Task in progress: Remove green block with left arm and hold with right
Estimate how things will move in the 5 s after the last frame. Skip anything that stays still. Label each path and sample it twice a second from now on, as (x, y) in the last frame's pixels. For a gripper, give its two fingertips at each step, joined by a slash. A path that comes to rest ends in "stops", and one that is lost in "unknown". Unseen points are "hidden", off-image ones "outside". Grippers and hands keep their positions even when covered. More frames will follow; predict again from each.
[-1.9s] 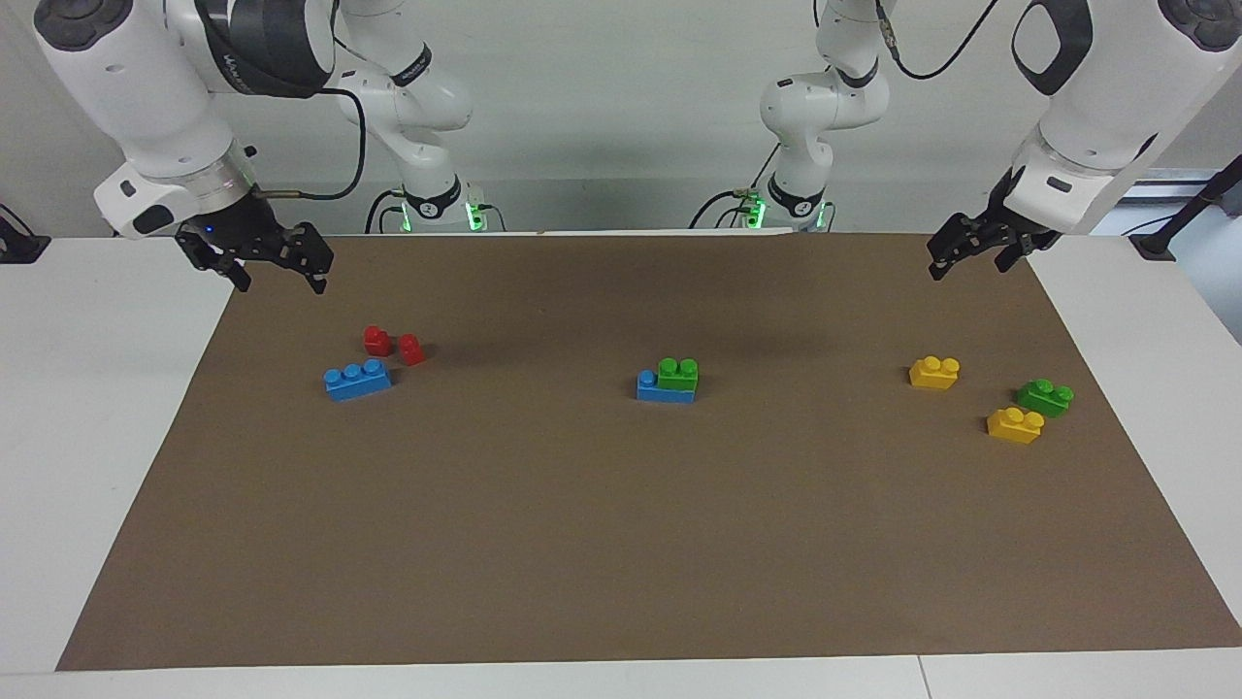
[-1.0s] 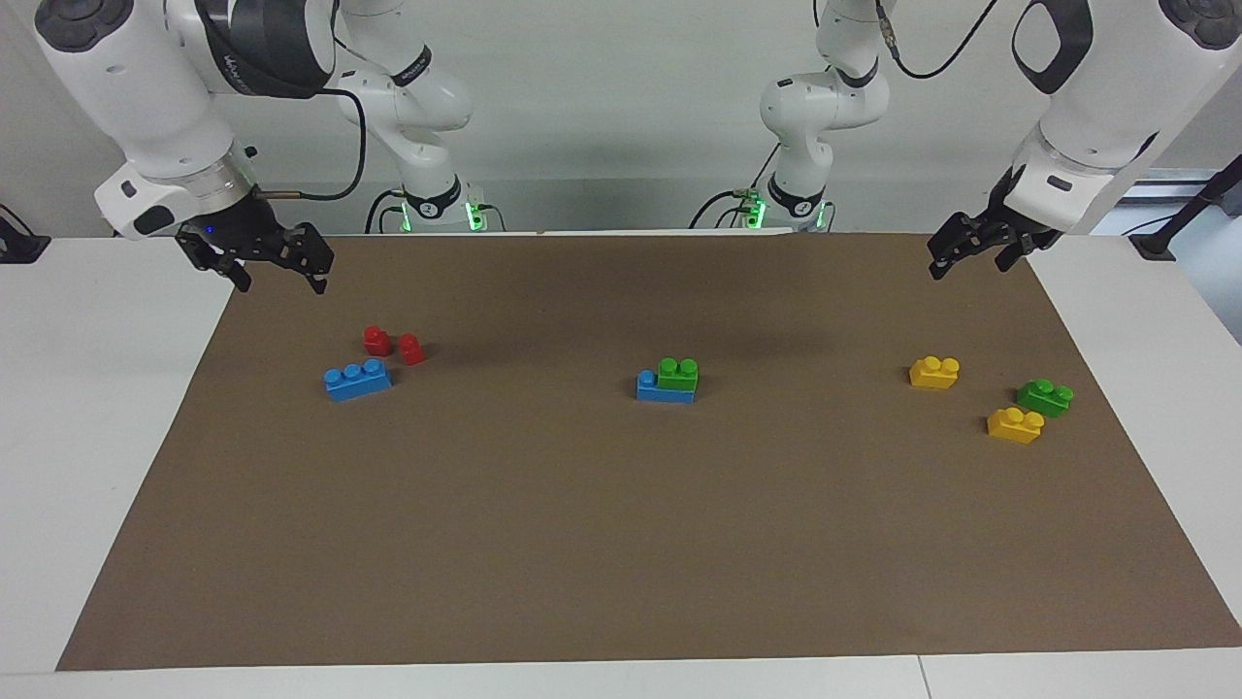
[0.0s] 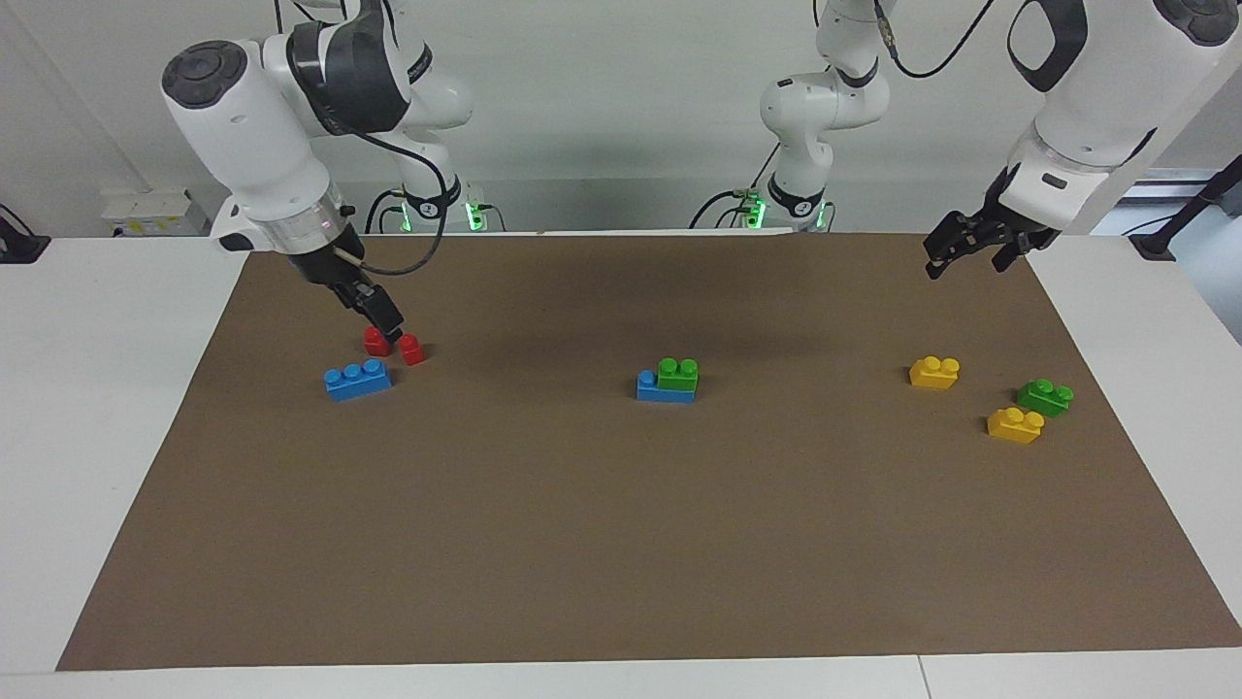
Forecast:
robot's left gripper: (936, 273)/(998, 265) (911, 276)/(966, 260) (816, 294)/(845, 257) (746, 313)/(743, 272) (708, 360)/(697, 318) (698, 378)/(685, 336) (692, 386)/(680, 344) (691, 391)/(678, 349) (691, 391)/(678, 350) (688, 391)/(681, 371) (697, 391)/(690, 375)
robot's right gripper: (358, 305)/(397, 338) (474, 316)/(485, 363) (557, 325)/(556, 372) (600, 329)/(599, 374) (622, 340)/(619, 384) (636, 355)/(633, 397) (648, 367)/(644, 408) (651, 381)/(649, 406) (651, 387)/(650, 402) stops

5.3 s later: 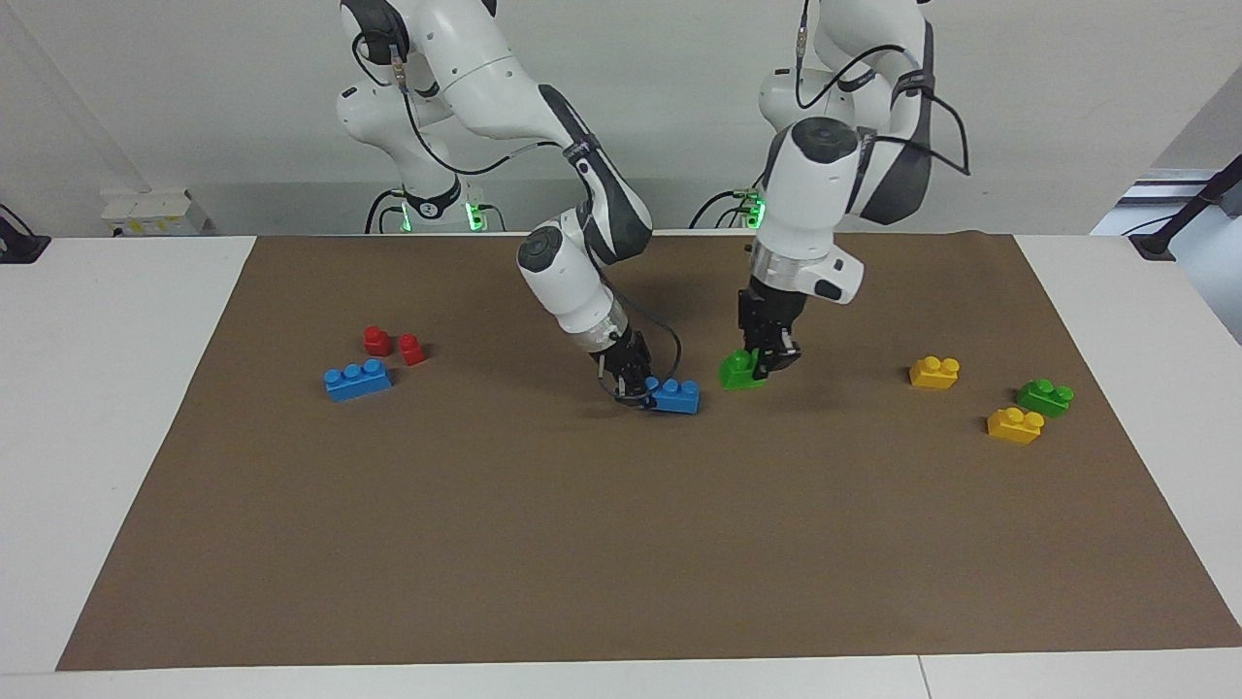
green block: (743, 369) (829, 351) (899, 361) (912, 392) (914, 414) (912, 428) stops
long blue block: (670, 396) (647, 398) (544, 402) (399, 417) (394, 433) stops
robot's left gripper: (763, 378)/(753, 362) (844, 357)/(834, 341) (925, 365)/(921, 348) (930, 407)/(931, 391) (929, 428)/(932, 413) (925, 441)/(929, 426) (925, 444)/(930, 429) (925, 451)/(936, 422) (949, 439)/(965, 399) (957, 385)/(996, 353) (953, 313)/(1009, 292)
robot's right gripper: (655, 391)/(653, 406) (644, 394)/(642, 410) (527, 394)/(527, 413) (364, 419)/(363, 437) (382, 432)/(382, 450) (386, 429)/(385, 452) (371, 401)/(369, 450) (334, 364)/(346, 409) (295, 309)/(342, 332) (282, 290)/(348, 297) (264, 291)/(331, 296)

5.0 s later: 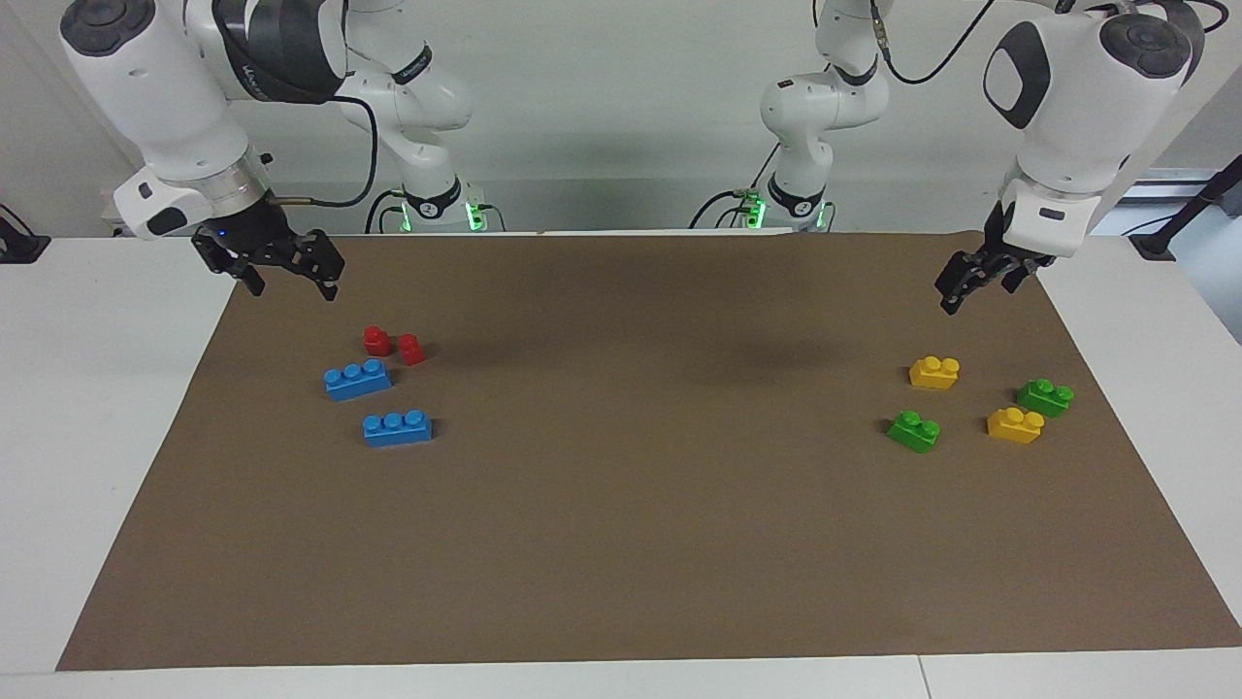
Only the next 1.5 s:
robot's left gripper: (953, 310)/(1009, 289) (947, 269)/(1006, 253) (936, 258)/(997, 247) (937, 255)/(999, 248)

